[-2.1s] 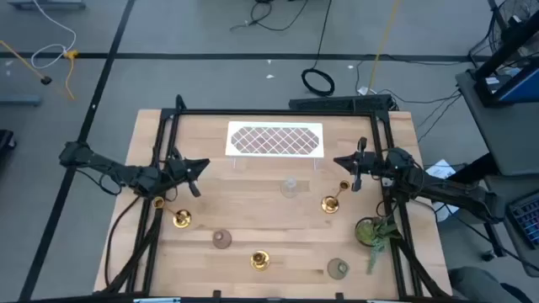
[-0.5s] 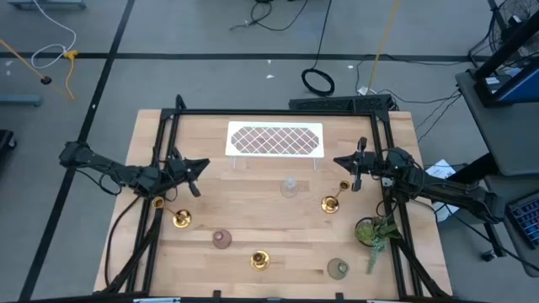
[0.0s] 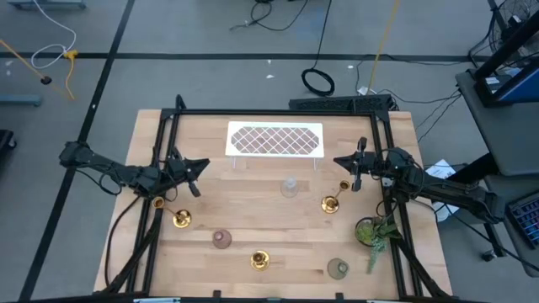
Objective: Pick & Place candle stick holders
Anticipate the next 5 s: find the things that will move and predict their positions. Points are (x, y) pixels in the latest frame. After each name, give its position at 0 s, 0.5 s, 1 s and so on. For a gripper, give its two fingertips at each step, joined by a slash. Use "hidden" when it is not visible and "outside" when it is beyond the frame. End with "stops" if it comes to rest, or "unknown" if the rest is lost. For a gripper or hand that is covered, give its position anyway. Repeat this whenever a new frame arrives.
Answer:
robot's right gripper: (334, 161)/(334, 161) (334, 161)/(334, 161) (334, 161)/(334, 161) (334, 162)/(334, 161) (334, 161)/(334, 161) (334, 161)/(334, 161) (334, 161)/(334, 161) (334, 160)/(334, 159) (336, 161)/(336, 160) (340, 192)/(335, 181) (338, 190)/(334, 179)

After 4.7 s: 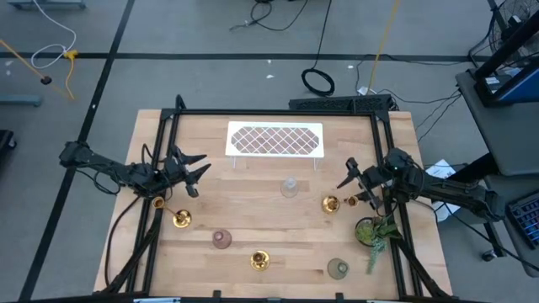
tall gold candlestick holder: (339, 204) (337, 201) (335, 199) (334, 198) (334, 198) (334, 197) (330, 190) (323, 170) (308, 131) (316, 114) (317, 114)
robot's right gripper: (344, 198)/(338, 187) (340, 197)/(335, 186) (336, 190)/(333, 180) (338, 192)/(335, 184) (342, 200)/(339, 193) (341, 196)/(337, 189) (335, 188)/(334, 186) (329, 154)/(329, 152) (310, 111)/(311, 109) (317, 93)/(318, 91) (317, 94)/(319, 92)

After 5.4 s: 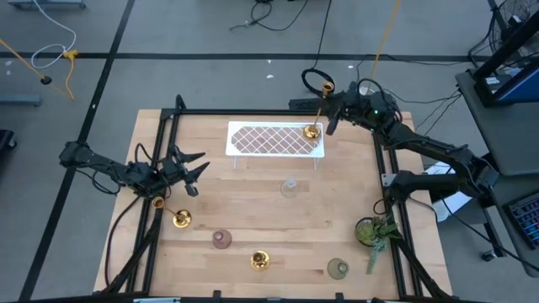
tall gold candlestick holder: (174, 213) (174, 213) (174, 213) (174, 213) (174, 213) (174, 213) (174, 213) (174, 212) (176, 209) (183, 204) (186, 203)
robot's left gripper: (206, 154)/(210, 163) (209, 159)/(212, 168) (210, 161)/(213, 170) (213, 175)/(213, 185) (188, 170)/(185, 181) (184, 187)/(178, 197) (178, 205)/(167, 216) (173, 206)/(164, 215) (177, 202)/(171, 209) (192, 196)/(188, 205) (196, 193)/(191, 207)
robot's right gripper: (315, 100)/(319, 94) (314, 107)/(321, 95) (321, 117)/(327, 105) (320, 148)/(321, 134) (318, 165)/(317, 150) (319, 171)/(316, 156) (319, 177)/(315, 162) (320, 183)/(315, 167) (307, 181)/(302, 165) (279, 192)/(275, 177) (279, 193)/(274, 178)

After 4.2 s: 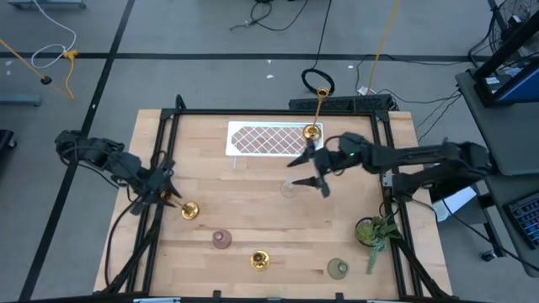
tall gold candlestick holder: (181, 205) (184, 203) (187, 202) (191, 201) (200, 199) (216, 195) (243, 183) (265, 157) (279, 138) (291, 120) (289, 117)
robot's left gripper: (182, 198)/(177, 206) (199, 191)/(194, 204) (192, 190)/(186, 204) (189, 185)/(186, 197) (189, 193)/(189, 194) (210, 189)/(210, 190) (236, 177)/(236, 178) (259, 150)/(259, 151) (284, 118)/(285, 120) (292, 107)/(293, 109) (290, 103)/(290, 105)
robot's right gripper: (291, 183)/(287, 167) (279, 193)/(274, 178) (279, 193)/(274, 178) (279, 193)/(274, 178) (279, 192)/(274, 176) (274, 185)/(273, 169) (270, 189)/(268, 172) (292, 168)/(295, 153) (298, 173)/(300, 158) (308, 179)/(311, 165) (308, 179)/(311, 165)

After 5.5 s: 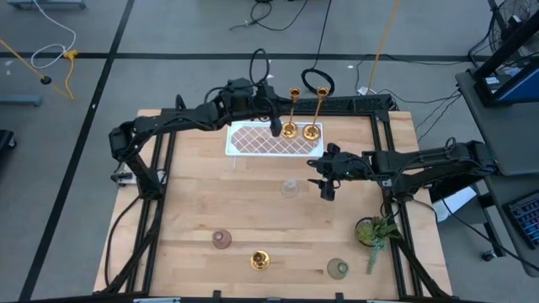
robot's left gripper: (294, 102)/(294, 104) (295, 103)/(296, 107) (291, 106)/(292, 112) (261, 105)/(263, 117) (226, 107)/(228, 120) (224, 110)/(225, 123) (224, 110)/(225, 124) (224, 110)/(225, 124) (223, 113)/(224, 127) (223, 113)/(224, 126) (230, 116)/(231, 128)
robot's right gripper: (308, 179)/(311, 165) (308, 179)/(311, 165) (308, 179)/(310, 165) (296, 203)/(293, 188) (276, 239)/(268, 226) (262, 259)/(251, 249) (259, 260)/(248, 252) (254, 251)/(250, 248) (261, 246)/(252, 239) (270, 255)/(258, 248) (262, 265)/(251, 255)

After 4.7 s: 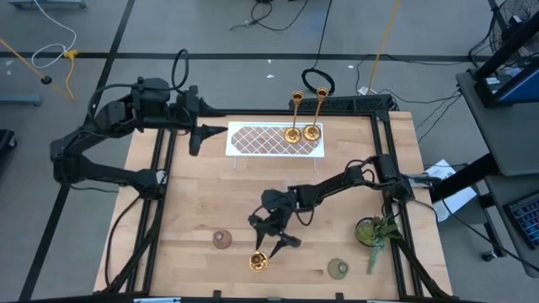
short gold candlestick holder: (259, 261) (257, 258) (255, 256) (266, 228) (286, 187) (307, 149) (312, 141) stops
robot's left gripper: (225, 115)/(227, 128) (230, 117)/(232, 129) (231, 121)/(232, 133) (231, 121)/(232, 133) (231, 121)/(232, 133) (247, 115)/(249, 128) (270, 114)/(273, 126) (278, 114)/(281, 126) (289, 119)/(292, 130) (293, 119)/(296, 128) (296, 127)/(296, 129)
robot's right gripper: (268, 257)/(256, 249) (259, 269)/(248, 259) (251, 260)/(250, 259) (255, 233)/(254, 231) (297, 160)/(297, 159) (310, 136)/(310, 135) (311, 136)/(312, 134) (310, 139)/(313, 133) (310, 143)/(315, 133) stops

